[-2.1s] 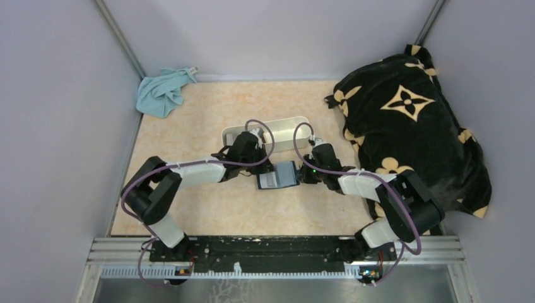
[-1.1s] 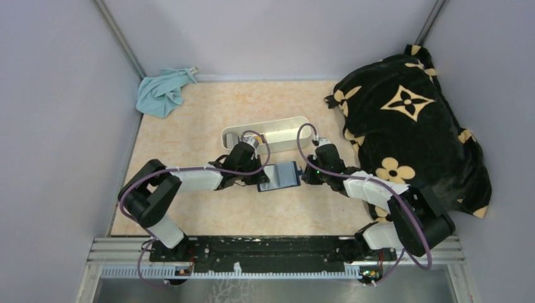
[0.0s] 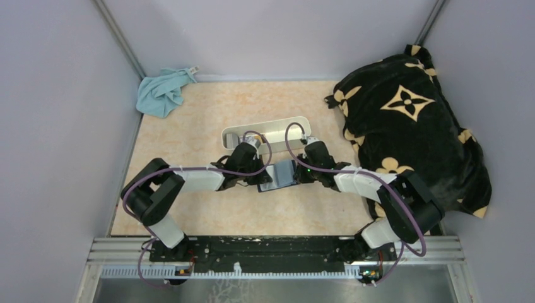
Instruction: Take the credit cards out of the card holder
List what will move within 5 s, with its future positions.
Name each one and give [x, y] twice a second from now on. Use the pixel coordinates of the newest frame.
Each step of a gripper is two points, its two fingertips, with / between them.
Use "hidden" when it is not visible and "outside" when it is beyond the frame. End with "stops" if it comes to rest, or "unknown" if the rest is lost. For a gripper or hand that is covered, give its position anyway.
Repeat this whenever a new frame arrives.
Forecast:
robot's left gripper: [271, 180]/[271, 180] [272, 179]/[272, 179] [273, 179]/[273, 179] [274, 179]/[274, 179] [274, 179]/[274, 179] [274, 179]/[274, 179] [274, 179]/[274, 179] [275, 179]/[275, 179] [274, 180]/[274, 180] [263, 178]/[263, 178] [257, 175]/[257, 175]
robot's right gripper: [294, 177]/[294, 177] [295, 176]/[295, 176] [296, 176]/[296, 176] [296, 175]/[296, 175] [294, 173]/[294, 173] [293, 174]/[293, 174] [291, 175]/[291, 175] [283, 169]/[283, 169] [277, 172]/[277, 172] [273, 172]/[273, 172] [267, 177]/[269, 176]

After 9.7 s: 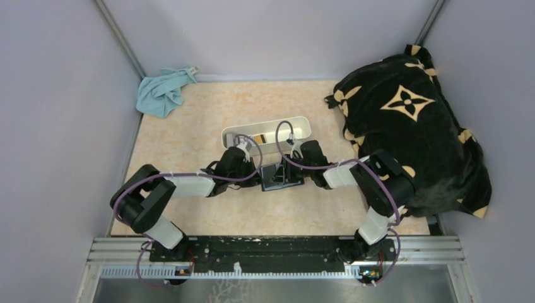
black credit card: [272, 175] [268, 174] [268, 173] [271, 173] [277, 173] [281, 172] [284, 171] [285, 169] [286, 166] [285, 163] [278, 163]
robot's left gripper: [263, 181]/[263, 181] [263, 181]/[263, 181] [262, 180]/[262, 180] [261, 180]/[261, 180] [261, 180]/[261, 180] [261, 180]/[261, 180] [261, 180]/[261, 180] [261, 180]/[261, 180] [254, 179]/[265, 178] [256, 177]/[269, 178] [267, 171]/[274, 173]
robot's right gripper: [271, 180]/[273, 180] [267, 176]/[270, 176] [265, 179]/[268, 179] [268, 179]/[270, 179] [275, 176]/[277, 176] [279, 175]/[281, 175] [286, 173]/[286, 173] [287, 172]/[287, 172] [295, 162]/[295, 162] [294, 164]/[294, 164] [288, 160]/[288, 160]

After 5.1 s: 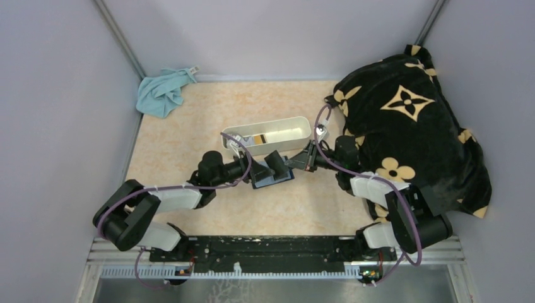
robot's left gripper: [268, 170]/[274, 171] [271, 168]/[273, 169] [272, 168]/[272, 168] [271, 168]/[271, 168] [266, 158]/[266, 158] [267, 167]/[267, 167] [268, 170]/[268, 170] [269, 170]/[269, 170] [269, 170]/[269, 170] [265, 165]/[266, 166] [265, 164]/[266, 165]

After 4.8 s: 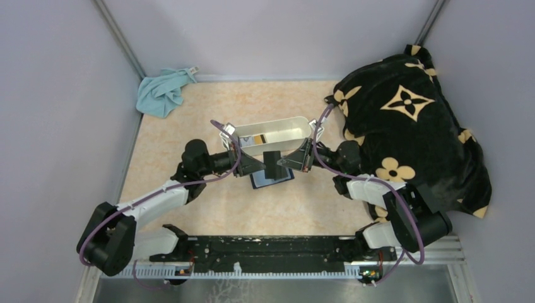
black credit card: [273, 165] [273, 167] [273, 167] [271, 166] [270, 166] [270, 165] [270, 165] [268, 162] [262, 152] [248, 132] [231, 127]
robot's left gripper: [265, 165]/[265, 165] [265, 164]/[265, 164] [265, 163]/[265, 164] [264, 164]/[264, 164] [264, 164]/[265, 165] [265, 165]/[265, 166] [266, 166]/[266, 166] [265, 165]/[265, 165] [257, 153]/[257, 153] [244, 130]/[244, 130] [228, 128]/[228, 128]

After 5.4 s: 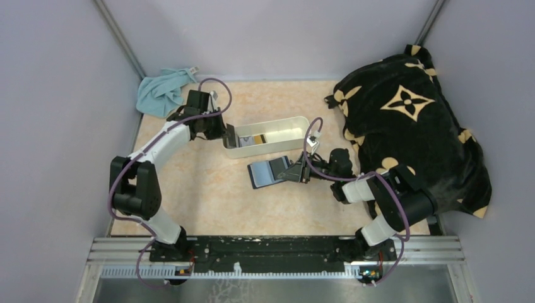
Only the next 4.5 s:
dark blue card holder: [271, 172] [271, 172] [271, 172] [271, 172] [271, 172] [271, 172] [271, 172] [270, 176] [266, 180] [263, 182]
robot's left gripper: [229, 135]/[229, 135] [231, 141]/[231, 141] [231, 141]/[232, 140] [223, 136]/[232, 134] [221, 132]/[229, 130] [264, 169]/[264, 169] [271, 174]/[271, 174] [269, 179]/[269, 179] [262, 187]/[262, 187] [264, 185]/[266, 185]
robot's right gripper: [279, 175]/[280, 175] [279, 175]/[280, 175] [278, 175]/[280, 176] [278, 175]/[280, 175] [282, 162]/[287, 161] [293, 169]/[293, 169] [291, 170]/[291, 170] [285, 162]/[285, 162] [280, 161]/[280, 161] [279, 174]/[279, 174]

